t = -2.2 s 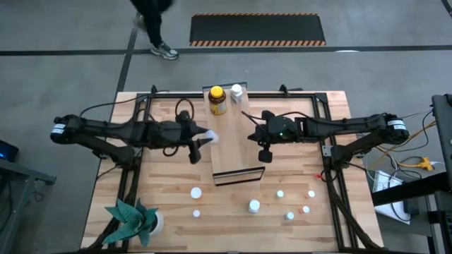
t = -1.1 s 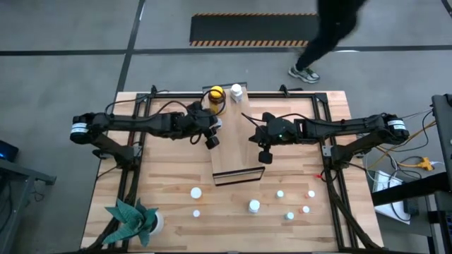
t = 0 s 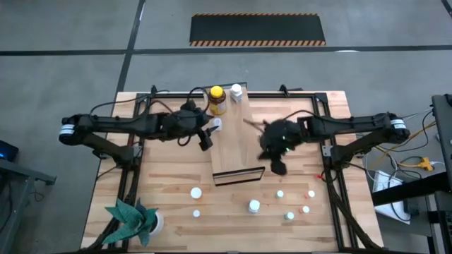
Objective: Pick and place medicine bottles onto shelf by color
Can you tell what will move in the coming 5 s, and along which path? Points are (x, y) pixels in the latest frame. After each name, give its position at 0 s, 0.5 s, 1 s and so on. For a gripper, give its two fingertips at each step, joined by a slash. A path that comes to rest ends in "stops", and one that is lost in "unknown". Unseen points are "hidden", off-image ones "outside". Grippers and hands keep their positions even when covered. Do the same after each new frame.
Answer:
small bottle with pale green cap: (280, 195) (280, 195) (280, 195) (280, 195) (280, 195) (280, 194) (282, 193) (286, 162) (270, 130) (244, 108) (242, 104)
robot's left gripper: (214, 117)/(218, 126) (220, 129)/(223, 139) (220, 129)/(223, 139) (220, 129)/(223, 139) (220, 129)/(223, 139) (220, 129)/(223, 139) (220, 129)/(223, 139) (220, 130)/(222, 139) (218, 131)/(220, 141) (211, 129)/(213, 139) (207, 128)/(210, 137)
robot's right gripper: (258, 161)/(258, 161) (268, 185)/(268, 185) (278, 200)/(277, 189) (282, 199)/(283, 187) (279, 199)/(279, 188) (278, 197)/(278, 190) (279, 196)/(279, 190) (282, 162)/(283, 157) (266, 131)/(267, 126) (241, 109)/(243, 104) (239, 106)/(241, 102)

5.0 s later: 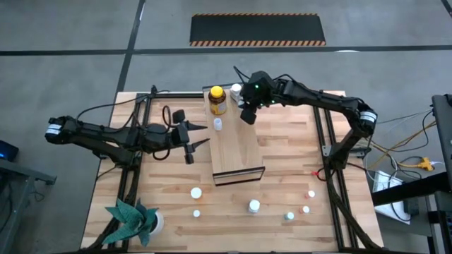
robot's left gripper: (207, 128)/(210, 137) (208, 128)/(210, 137) (211, 134)/(213, 143) (206, 163)/(207, 172) (207, 189)/(209, 204) (198, 194)/(201, 207) (197, 184)/(198, 198) (196, 186)/(198, 200) stops
robot's right gripper: (239, 106)/(241, 102) (239, 108)/(241, 103) (241, 107)/(244, 98) (248, 130)/(249, 120) (252, 145)/(251, 135) (251, 146)/(250, 135) (252, 146)/(250, 136) (252, 150)/(251, 140) stops

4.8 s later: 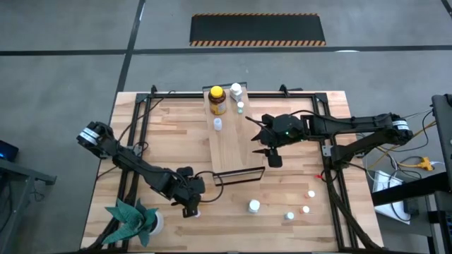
orange bottle with white cap: hidden hidden (208, 163) (212, 157) (218, 148) (222, 142) stops
robot's left gripper: (198, 190)/(199, 200) (194, 185)/(195, 195) (203, 168)/(203, 179) (219, 133)/(220, 143) (221, 136)/(224, 145) (221, 135)/(224, 147) (223, 132)/(225, 145) (228, 148)/(227, 163) (235, 170)/(233, 187) (232, 172)/(230, 188) (230, 172)/(228, 189)
robot's right gripper: (252, 151)/(251, 141) (253, 151)/(252, 141) (253, 151)/(252, 141) (253, 151)/(252, 141) (255, 152)/(253, 142) (255, 152)/(254, 142) (265, 158)/(263, 148) (272, 187)/(270, 177) (266, 221)/(262, 210) (253, 232)/(249, 221) (253, 217)/(254, 205)

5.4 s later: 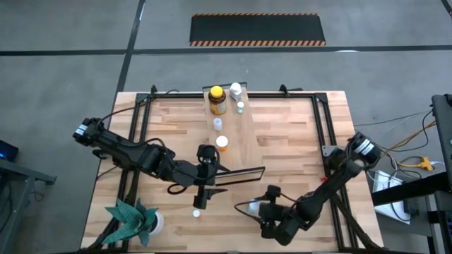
square white bottle: (254, 207) (254, 208) (257, 213) (257, 208) (250, 166) (243, 128) stops
robot's left gripper: (230, 172)/(227, 189) (230, 172)/(227, 189) (229, 173)/(227, 190) (223, 181)/(219, 198) (214, 169)/(212, 186) (203, 155)/(202, 173) (202, 154)/(201, 172) (202, 154)/(201, 172) (202, 155)/(201, 172) (202, 155)/(201, 172) (207, 159)/(207, 176)
robot's right gripper: (252, 215)/(254, 199) (252, 210)/(254, 199) (254, 218)/(255, 209) (260, 216)/(257, 205) (250, 167)/(246, 158) (244, 127)/(242, 118) (242, 122)/(241, 115) (243, 125)/(240, 117) (243, 127)/(241, 117) (243, 124)/(241, 111) (257, 151)/(251, 141)

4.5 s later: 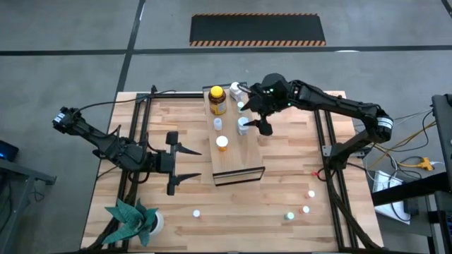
robot's left gripper: (202, 155)/(201, 172) (207, 159)/(207, 176) (213, 167)/(215, 182) (205, 193)/(205, 208) (189, 205)/(190, 219) (193, 208)/(195, 221) (197, 207)/(198, 220) (198, 208)/(199, 221) (197, 213)/(198, 218) (198, 210)/(198, 215) (199, 179)/(200, 185)
robot's right gripper: (243, 124)/(241, 111) (257, 151)/(251, 141) (269, 196)/(261, 187) (283, 224)/(273, 215) (279, 225)/(269, 216) stops

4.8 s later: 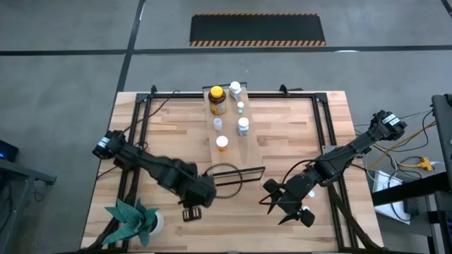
robot's left gripper: (197, 195)/(198, 201) (208, 158)/(208, 164) (220, 154)/(220, 160) (225, 159)/(225, 165) (226, 160)/(226, 165) (225, 158)/(225, 167) (222, 155)/(221, 166) (235, 163)/(233, 177) (241, 175)/(240, 189) stops
robot's right gripper: (278, 224)/(269, 215) (278, 224)/(269, 215) (279, 223)/(269, 214) (279, 223)/(270, 214) (279, 223)/(270, 214) (279, 223)/(270, 214) (281, 206)/(279, 196) (287, 214)/(284, 203) (287, 221)/(283, 208) (292, 221)/(289, 208) (290, 221)/(288, 213)

